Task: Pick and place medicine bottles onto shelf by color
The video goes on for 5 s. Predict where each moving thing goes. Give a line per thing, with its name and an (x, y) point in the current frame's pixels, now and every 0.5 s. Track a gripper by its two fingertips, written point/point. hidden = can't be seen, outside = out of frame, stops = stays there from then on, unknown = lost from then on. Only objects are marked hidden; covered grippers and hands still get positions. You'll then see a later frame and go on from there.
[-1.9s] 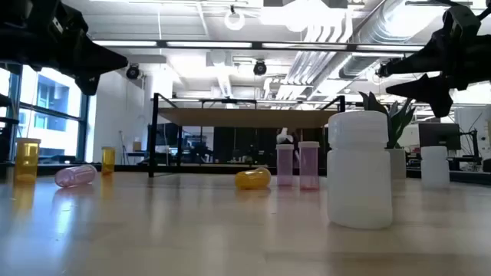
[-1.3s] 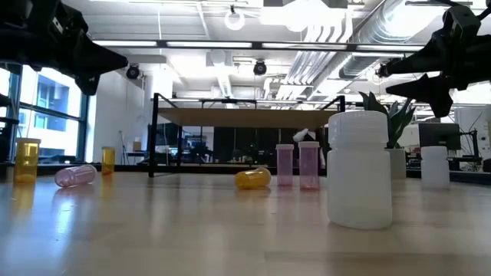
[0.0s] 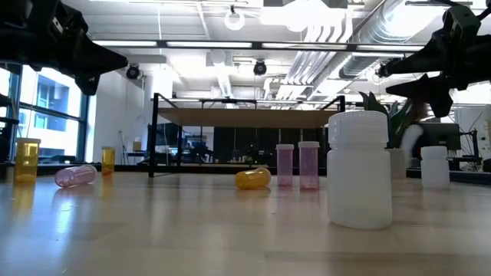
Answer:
robot's right gripper: (386, 75)/(385, 92) (386, 75)/(385, 92) (386, 75)/(385, 92) (386, 75)/(385, 92) (386, 61)/(383, 81) (385, 23)/(383, 42) (358, 19)/(362, 34) (330, 57)/(336, 66) (290, 94)/(299, 104) (275, 111)/(285, 118) (278, 133)/(287, 139)

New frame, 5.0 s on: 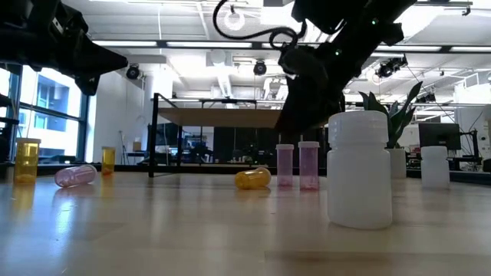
pink medicine bottle: (285, 165) (285, 165) (285, 165) (285, 165) (279, 155) (250, 108) (250, 74) (275, 87) (280, 99) (281, 105) (280, 106)
robot's right gripper: (278, 133)/(287, 139) (279, 139)/(288, 145) (278, 151)/(287, 155) (280, 152)/(286, 155) (273, 143)/(278, 146) (245, 94)/(252, 99) (247, 64)/(252, 68) (273, 80)/(278, 82) (276, 96)/(281, 98) (277, 98)/(282, 99) (276, 101)/(281, 102)

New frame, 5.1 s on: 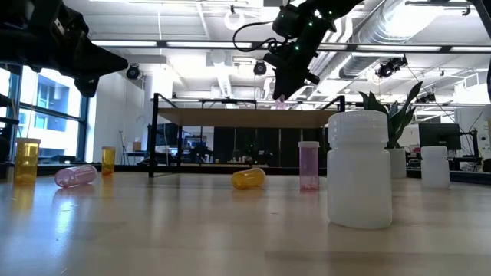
robot's left gripper: (128, 66)/(128, 66) (129, 69)/(129, 68) (129, 75)/(127, 65) (130, 45)/(127, 35) (128, 21)/(123, 10) (133, 8)/outside (117, 33)/(115, 23) (60, 45)/(57, 37) (47, 62)/(39, 48) (40, 92)/(29, 84) (33, 108)/(39, 105)
robot's right gripper: (276, 101)/(281, 102) (274, 101)/(282, 104) (274, 92)/(283, 95) (276, 71)/(284, 75) (280, 59)/(288, 64) (280, 59)/(288, 64) (286, 65)/(293, 69) stops

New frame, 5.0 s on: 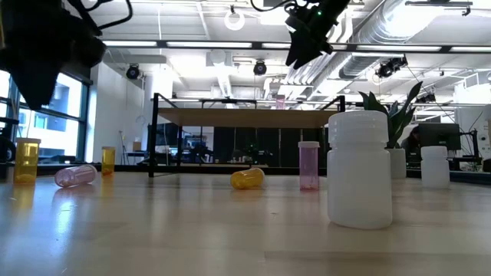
orange medicine bottle: (27, 161) (27, 161) (27, 161) (27, 161) (29, 161) (24, 160) (84, 111) (155, 71) (170, 60) (179, 65) (184, 81)
robot's left gripper: (34, 109)/(42, 105) (33, 113)/(50, 114) (21, 124)/(37, 128) (22, 136)/(38, 140) (19, 146)/(33, 151) (17, 145)/(27, 149) (82, 103)/(88, 101) (152, 68)/(156, 65) (168, 49)/(172, 47) (179, 63)/(183, 62) (188, 83)/(193, 82)
robot's right gripper: (287, 66)/(294, 69) (287, 66)/(294, 69) (287, 66)/(294, 69) (287, 66)/(294, 69) (287, 66)/(294, 69) (287, 66)/(294, 69) (287, 66)/(294, 70) (288, 66)/(296, 70) (288, 66)/(297, 71) (296, 71)/(305, 74) (299, 73)/(307, 75)

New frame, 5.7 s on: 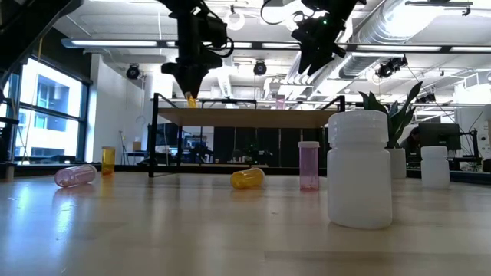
robot's left gripper: (188, 98)/(192, 98) (188, 99)/(193, 99) (191, 100)/(198, 100) (189, 91)/(196, 90) (184, 56)/(189, 53) (182, 59)/(186, 51) (179, 63)/(182, 53) (178, 63)/(180, 53) (175, 57)/(177, 48) stops
robot's right gripper: (300, 74)/(308, 76) (300, 74)/(308, 76) (300, 74)/(308, 76) (301, 75)/(309, 77) (296, 72)/(305, 77) (292, 58)/(301, 68) (298, 35)/(308, 48) (318, 3)/(326, 28) outside/(339, 35) (379, 36)/(337, 73) (379, 126)/(337, 136)

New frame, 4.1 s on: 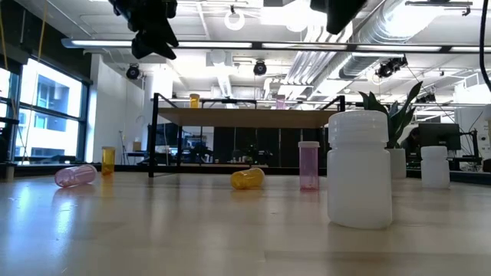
white medicine bottle: (359, 170) (359, 170) (359, 170) (345, 169) (293, 118) (272, 82) (279, 64) (305, 71) (311, 83) (311, 97) (309, 104)
robot's right gripper: outside/(337, 36) (385, 58)/(341, 89) (381, 138)/(338, 145) (349, 145)/(332, 148) (294, 98)/(289, 106) (259, 60)/(262, 67) (278, 54)/(282, 57) (305, 66)/(310, 66) (306, 73)/(310, 74) (308, 92)/(311, 93) (307, 100)/(310, 101)

